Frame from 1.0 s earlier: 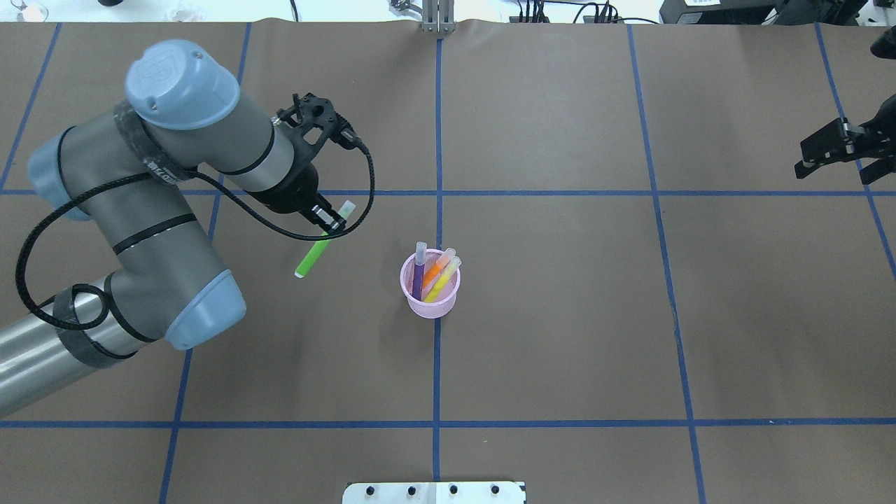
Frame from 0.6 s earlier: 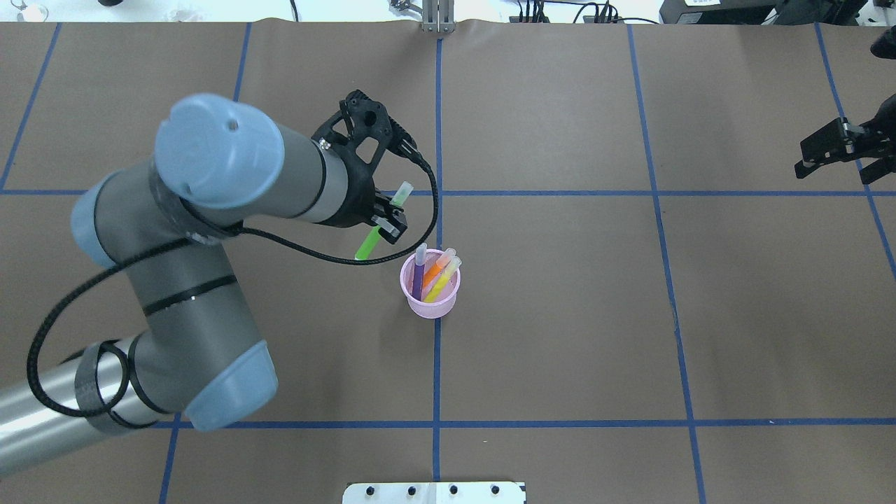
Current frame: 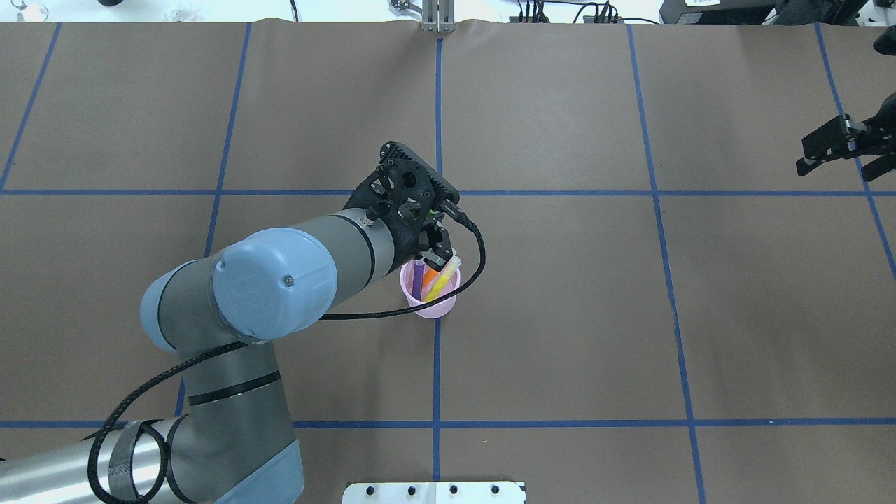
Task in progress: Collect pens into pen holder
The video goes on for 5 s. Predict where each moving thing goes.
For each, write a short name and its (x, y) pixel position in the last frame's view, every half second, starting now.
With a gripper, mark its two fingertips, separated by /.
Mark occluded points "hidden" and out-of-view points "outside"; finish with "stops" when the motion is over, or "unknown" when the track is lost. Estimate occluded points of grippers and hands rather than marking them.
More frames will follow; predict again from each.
green highlighter pen: (431, 227) hidden (446, 248) (443, 271) stops
robot's left gripper: (429, 209)/(437, 217) (440, 220)/(447, 227) (444, 233)/(452, 241) (434, 225)/(461, 250) (288, 184)/(335, 223) (73, 161)/(126, 178) outside outside outside outside outside
robot's right gripper: (800, 171)/(861, 176) (803, 168)/(864, 173) (801, 166)/(862, 171) (801, 165)/(862, 170) (832, 159)/(894, 165) outside outside outside outside outside outside

